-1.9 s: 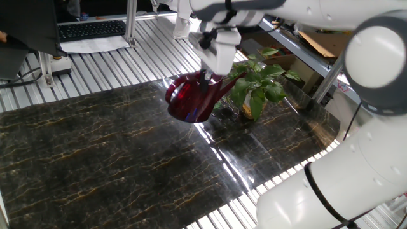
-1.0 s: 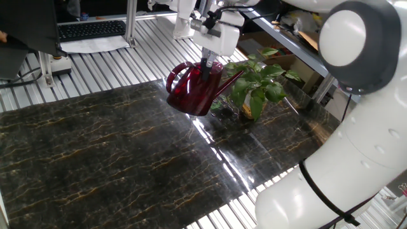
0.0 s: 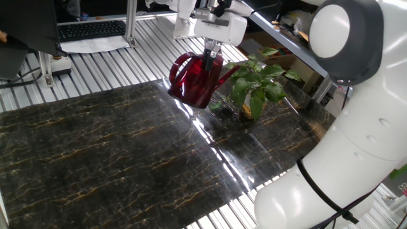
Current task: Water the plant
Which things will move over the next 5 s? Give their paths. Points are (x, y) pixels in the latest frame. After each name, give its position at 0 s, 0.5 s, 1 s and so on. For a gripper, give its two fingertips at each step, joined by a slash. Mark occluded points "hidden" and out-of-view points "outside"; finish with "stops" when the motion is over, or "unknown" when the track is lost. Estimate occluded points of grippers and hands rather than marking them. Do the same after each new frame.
red watering can: (196, 81) (193, 80) (193, 78) (193, 79) (204, 76) (218, 72) (216, 73) (216, 73) (217, 73) (223, 69) (233, 67)
gripper: (206, 71)/(204, 70) (205, 71)/(203, 69) (204, 70)/(202, 69) (204, 71)/(202, 70) (208, 72)/(206, 70) (229, 65)/(227, 63) (230, 64)/(227, 63) (229, 64)/(226, 63) (228, 65)/(226, 63) (236, 60)/(233, 59) (248, 58)/(245, 57)

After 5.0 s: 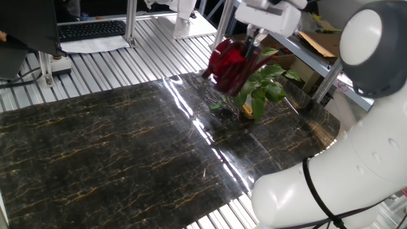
red watering can: (233, 67) (236, 64) (236, 60) (237, 57) (236, 56) stops
gripper: (248, 58)/(245, 57) (250, 56)/(247, 55) (249, 52)/(246, 51) (249, 46)/(246, 45) stops

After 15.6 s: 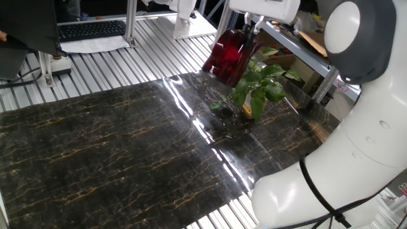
red watering can: (230, 58) (226, 61) (222, 65) (213, 72) (205, 80) (201, 84) (197, 90) (194, 95) (191, 103) (190, 109) (191, 111)
gripper: (245, 49)/(242, 48) (242, 53)/(238, 52) (238, 58)/(234, 57) (231, 65)/(227, 64) (221, 74)/(217, 73) (220, 75)/(216, 75) (215, 82)/(211, 82) (209, 89)/(206, 88) (205, 97)/(201, 96) (200, 107)/(197, 105) (201, 107)/(199, 105)

